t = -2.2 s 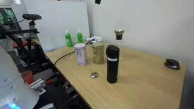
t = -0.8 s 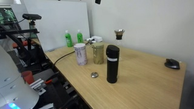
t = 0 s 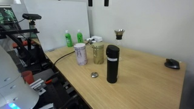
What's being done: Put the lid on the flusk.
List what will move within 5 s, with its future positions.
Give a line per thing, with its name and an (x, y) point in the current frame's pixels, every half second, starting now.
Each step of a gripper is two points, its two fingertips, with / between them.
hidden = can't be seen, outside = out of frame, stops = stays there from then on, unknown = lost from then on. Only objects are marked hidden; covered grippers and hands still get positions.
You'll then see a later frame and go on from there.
gripper: (107, 7)/(92, 7) (106, 9)/(92, 10) (101, 17)/(88, 17) (92, 27)/(82, 25) (91, 28)/(81, 25) (86, 49)/(80, 44) (88, 50)/(82, 45) (89, 52)/(83, 46) (91, 60)/(86, 54) (91, 67)/(86, 61) (91, 73)/(87, 66)

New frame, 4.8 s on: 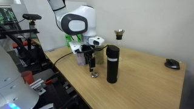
silver metal lid: (95, 75) (95, 75) (95, 75) (95, 75) (95, 75) (94, 75) (94, 74) (96, 68) (100, 56) (100, 46) (100, 40)
gripper: (92, 71)/(87, 64) (91, 74)/(87, 67) (93, 75)/(89, 68) (95, 75)/(91, 68) (95, 75)/(92, 70) (94, 74)/(94, 73) (94, 73)/(94, 73) (95, 68)/(95, 67) (99, 54)/(99, 54) (101, 43)/(100, 43) (99, 39)/(99, 38)

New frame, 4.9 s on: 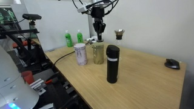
silver metal lid: (100, 41) (99, 40) (101, 37) (108, 30) (114, 26) (116, 28) (119, 30) (119, 31) stops
gripper: (100, 39)/(100, 39) (99, 39)/(99, 38) (101, 36)/(100, 36) (109, 28)/(109, 28) (114, 25)/(114, 25) (117, 27)/(116, 27) (119, 29)/(118, 29) (121, 31)/(120, 31) (119, 33)/(119, 33) (121, 32)/(118, 32) (125, 25)/(118, 26)

